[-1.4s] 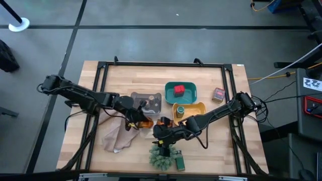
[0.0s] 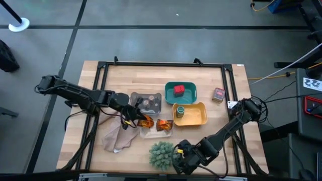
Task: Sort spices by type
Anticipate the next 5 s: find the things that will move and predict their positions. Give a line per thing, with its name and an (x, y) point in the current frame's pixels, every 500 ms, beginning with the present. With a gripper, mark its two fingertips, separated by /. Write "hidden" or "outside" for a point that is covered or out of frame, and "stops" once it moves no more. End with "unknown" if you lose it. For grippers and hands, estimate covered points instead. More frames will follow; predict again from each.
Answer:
robot's left gripper: (147, 119)/(147, 119) (137, 114)/(137, 114) (125, 106)/(125, 106) (124, 106)/(124, 106) (124, 106)/(124, 106) (124, 106)/(124, 106) (124, 107)/(124, 107) (124, 107)/(124, 107) (124, 107)/(124, 107) (124, 107)/(124, 107) (122, 105)/(122, 105)
robot's right gripper: (180, 165)/(185, 162) (179, 158)/(185, 156) (179, 158)/(186, 156) (177, 155)/(183, 152) (175, 152)/(181, 150) (174, 151)/(180, 149) (173, 155)/(179, 153) (174, 154)/(179, 152) (176, 153)/(181, 151) (177, 166)/(182, 162) (175, 169)/(181, 165)

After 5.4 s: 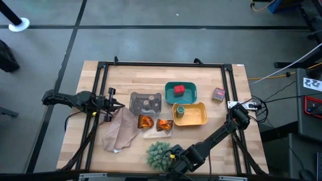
orange foil packet: (145, 122) (152, 127) stops
robot's right gripper: (175, 169)/(181, 165) (175, 168)/(180, 164) (175, 167)/(181, 164) (177, 166)/(183, 162) (176, 168)/(186, 160) (177, 166)/(187, 158) (177, 165)/(187, 156) (179, 160)/(189, 152) (181, 155)/(187, 151) (180, 151)/(187, 147) (184, 145)/(190, 142)

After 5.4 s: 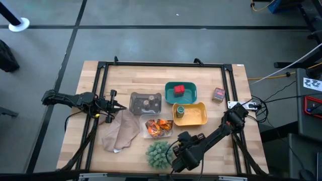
green spice bottle: hidden hidden (187, 125) (193, 107) (192, 103) (191, 104) (191, 106) (191, 108) (191, 110) stops
robot's right gripper: (185, 141)/(191, 138) (181, 136)/(187, 133) (186, 124)/(192, 121) (190, 106)/(197, 103) (189, 102)/(195, 99) (188, 103)/(194, 100) (188, 106)/(194, 103) (189, 108)/(195, 104) (188, 111)/(195, 107) (189, 113)/(196, 109) (195, 116)/(202, 111)

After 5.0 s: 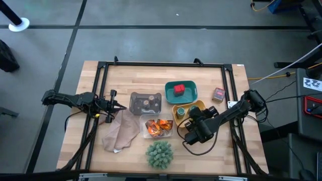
robot's left gripper: (127, 108)/(127, 108) (127, 108)/(127, 108) (127, 108)/(127, 108) (127, 108)/(127, 108) (126, 100)/(126, 100) (119, 81)/(119, 81) stops
robot's right gripper: (195, 116)/(202, 111) (197, 109)/(204, 104) (201, 99)/(208, 94) (209, 79)/(217, 76) (215, 83)/(222, 83) (216, 97)/(222, 95) (215, 98)/(216, 98) (216, 98)/(216, 98) (215, 97)/(215, 97) (219, 93)/(219, 93) (219, 94)/(219, 94)

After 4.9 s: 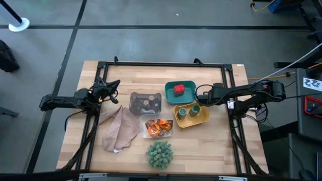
robot's right gripper: (219, 94)/(219, 94) (218, 95)/(218, 95) (217, 97)/(217, 97) (217, 98)/(217, 98) (217, 99)/(217, 99) (217, 100)/(217, 100) (213, 100)/(213, 100) stops

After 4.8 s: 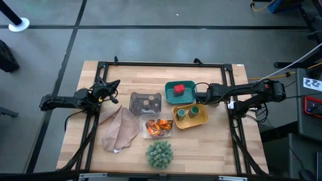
red-lidded labelled spice tin: (214, 100) hidden hidden hidden hidden hidden (208, 101) stops
robot's right gripper: (213, 98)/(213, 98) (212, 100)/(212, 100) (212, 100)/(212, 100) (208, 103)/(208, 103) (205, 105)/(205, 105) (207, 102)/(207, 102) (207, 101)/(213, 103) (209, 97)/(217, 99) (205, 94)/(213, 96) stops

